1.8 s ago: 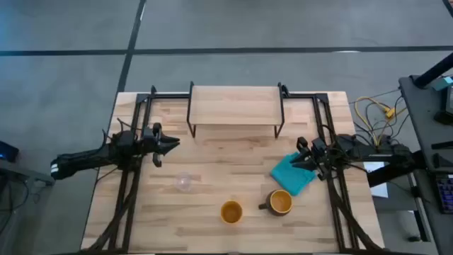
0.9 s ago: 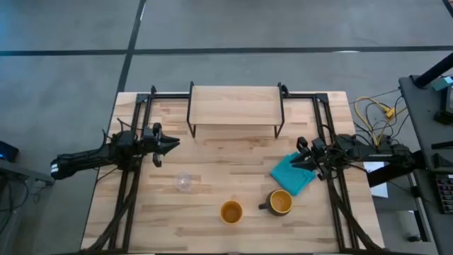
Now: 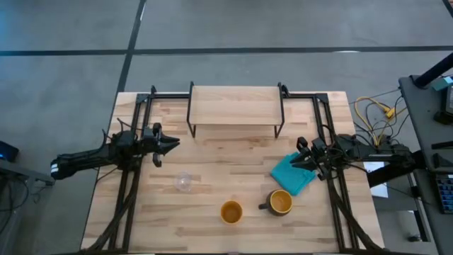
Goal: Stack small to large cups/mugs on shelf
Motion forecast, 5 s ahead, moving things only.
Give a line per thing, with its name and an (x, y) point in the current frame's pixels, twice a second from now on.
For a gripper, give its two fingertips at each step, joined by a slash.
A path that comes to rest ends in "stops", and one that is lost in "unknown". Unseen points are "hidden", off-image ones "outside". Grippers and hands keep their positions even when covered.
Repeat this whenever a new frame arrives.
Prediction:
robot's left gripper: (181, 142)/(181, 144) (181, 142)/(181, 144) (181, 142)/(181, 144) (181, 142)/(181, 145) (170, 134)/(170, 137) (172, 144)/(172, 146) (180, 155)/(180, 157) (183, 167)/(183, 168) (177, 174)/(178, 176) stops
robot's right gripper: (292, 165)/(290, 163) (292, 165)/(290, 163) (292, 165)/(290, 163) (290, 152)/(289, 151) (299, 134)/(297, 133) (305, 132)/(303, 131) (290, 126)/(290, 123) (268, 135)/(268, 132) (258, 138)/(258, 135) stops

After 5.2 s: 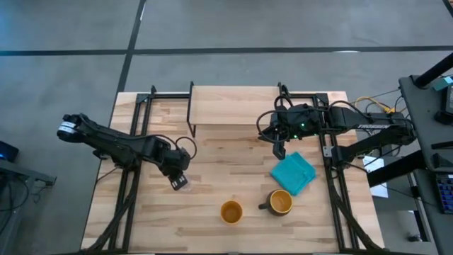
robot's left gripper: (180, 176)/(181, 178) (179, 173)/(180, 175) (179, 173)/(180, 175) (179, 175)/(180, 177) (180, 168)/(180, 168) (179, 158)/(179, 158) (168, 167)/(169, 170) (184, 170)/(185, 173) (185, 171)/(187, 175) (183, 174)/(184, 178) (186, 173)/(188, 177)

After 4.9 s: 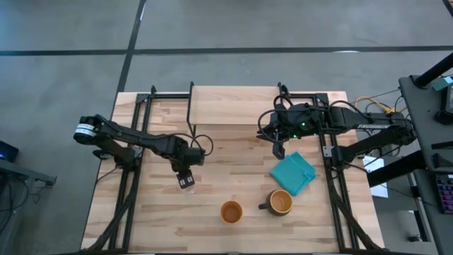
clear plastic cup: (188, 185) (188, 183) (191, 169) (194, 149) (195, 115) (202, 111) stops
robot's left gripper: (186, 173)/(188, 177) (187, 175)/(187, 175) (184, 172)/(184, 172) (190, 139)/(190, 139) (189, 103)/(189, 103) (196, 102)/(196, 102) (196, 93)/(196, 93) (194, 95)/(194, 95) (196, 95)/(196, 95) (195, 93)/(196, 96) (197, 89)/(198, 92)

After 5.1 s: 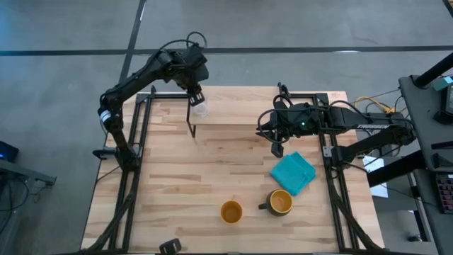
dark mug with yellow interior: (278, 203) (278, 203) (278, 203) (278, 203) (278, 203) (278, 203) (278, 203) (278, 204) (276, 203) (267, 187) (252, 154)
robot's right gripper: (256, 133)/(256, 130) (258, 144)/(258, 141) (279, 176)/(279, 173) (278, 190)/(277, 187) (277, 194)/(275, 191) (275, 195)/(273, 192) (272, 197)/(270, 194) (271, 197)/(269, 195) (270, 194)/(270, 194) (263, 178)/(263, 178) (250, 144)/(250, 143)

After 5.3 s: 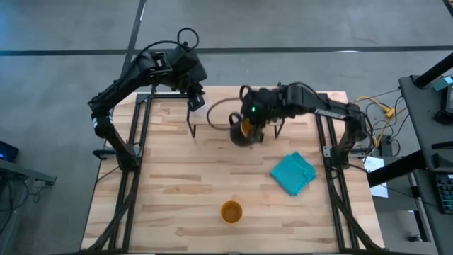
dark mug with yellow interior: (243, 132) (242, 118) (238, 110) (237, 104) (241, 101) (243, 106) (243, 111) (240, 107) stops
robot's left gripper: (202, 88)/(204, 92) (213, 84)/(215, 88) (220, 89)/(222, 93) (224, 89)/(226, 92) (218, 86)/(220, 90) (212, 83)/(214, 87) (208, 80)/(211, 83) (207, 77)/(209, 81) (205, 78)/(207, 81) (203, 74)/(205, 78) (207, 77)/(209, 81)
robot's right gripper: (250, 119)/(250, 119) (245, 102)/(245, 102) (242, 97)/(243, 97) (242, 94)/(242, 94) (248, 89)/(248, 89) (248, 95)/(248, 95) (249, 100)/(249, 99) (247, 97)/(247, 97) (243, 98)/(243, 97) stops

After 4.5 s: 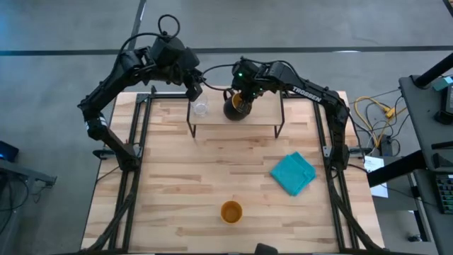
robot's left gripper: (203, 74)/(205, 78) (207, 77)/(209, 80) (193, 88)/(195, 91) (163, 89)/(167, 92) (194, 97)/(197, 100) (217, 100)/(219, 103) (225, 106)/(227, 109) stops

